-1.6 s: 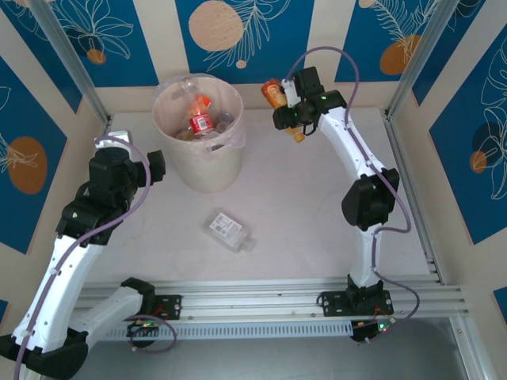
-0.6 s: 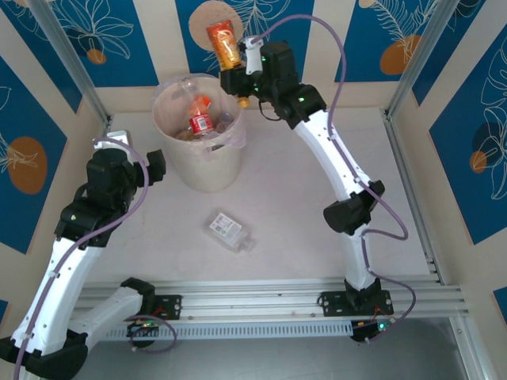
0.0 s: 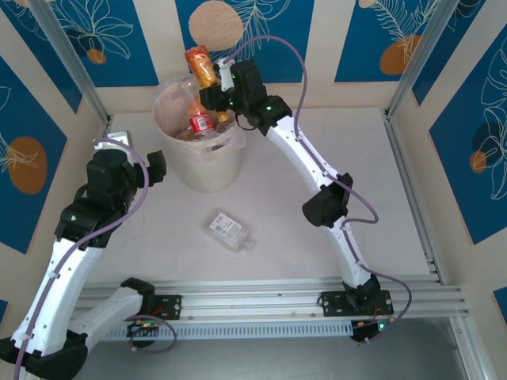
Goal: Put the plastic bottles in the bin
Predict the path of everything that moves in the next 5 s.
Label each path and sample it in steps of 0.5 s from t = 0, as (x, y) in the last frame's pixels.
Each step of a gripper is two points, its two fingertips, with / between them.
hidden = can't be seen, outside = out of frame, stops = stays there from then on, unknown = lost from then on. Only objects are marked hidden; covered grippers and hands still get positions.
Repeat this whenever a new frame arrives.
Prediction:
orange juice bottle: (206, 81) (207, 86) (208, 91) (209, 95) stops
robot's left gripper: (117, 160)/(154, 153) (118, 160)/(154, 154) (118, 160)/(154, 154) (118, 160)/(154, 154) (117, 162)/(153, 156) (117, 162)/(153, 156) (118, 168)/(153, 162) (144, 209)/(173, 202) (181, 240)/(205, 235) (201, 241)/(222, 238) (202, 248)/(220, 244)
robot's right gripper: (202, 94)/(215, 90) (199, 103)/(220, 95) (199, 102)/(222, 93) (207, 96)/(222, 90) (209, 100)/(221, 96) (212, 106)/(224, 102) (210, 100)/(225, 93) (239, 167)/(263, 155) (251, 214)/(278, 208) (246, 219)/(270, 220) (237, 224)/(259, 227)

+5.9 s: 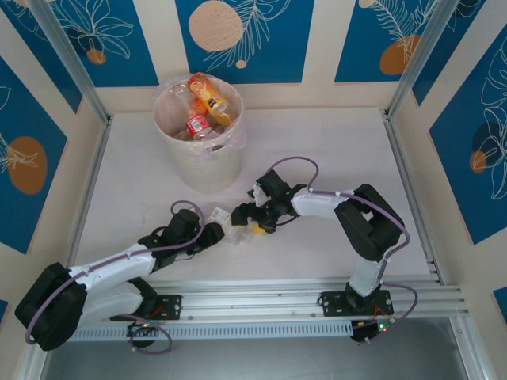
clear bottle with white label: (229, 226) (224, 222) (224, 220) (244, 209) (257, 163) (208, 101) (174, 100) (169, 110) (172, 112) stops
robot's left gripper: (209, 239)/(221, 232) (207, 239)/(217, 232) (205, 240)/(216, 233) (190, 228)/(210, 218) (177, 226)/(202, 215) (175, 224)/(199, 213) (172, 225)/(197, 214) stops
robot's right gripper: (233, 225)/(252, 230) (226, 221)/(241, 227) (224, 224)/(235, 226) (239, 214)/(251, 214) (265, 179)/(280, 177) (211, 106)/(227, 102) (178, 113)/(193, 108) (170, 123)/(185, 116) (174, 127)/(189, 120) (171, 128)/(192, 115) (167, 114)/(183, 104)

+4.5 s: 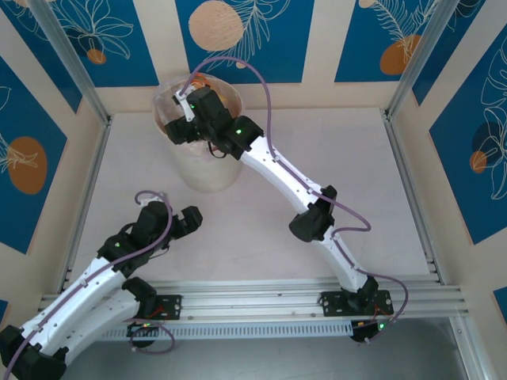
robot's left gripper: (171, 225)/(196, 213) (169, 226)/(194, 214) (168, 226)/(194, 215) (168, 226)/(194, 215) (166, 219)/(192, 208) (146, 210)/(175, 199) (113, 205)/(145, 191) (110, 206)/(139, 193) (123, 195)/(151, 186) (131, 191)/(159, 185) (137, 185)/(164, 181)
robot's right gripper: (170, 126)/(192, 114) (167, 114)/(182, 104) (175, 113)/(185, 107) (174, 115)/(183, 110) (172, 116)/(187, 107) (200, 104)/(222, 93) (300, 166)/(331, 164) (346, 186)/(376, 197) (347, 186)/(377, 194) (342, 181)/(371, 185) (333, 182)/(361, 185)

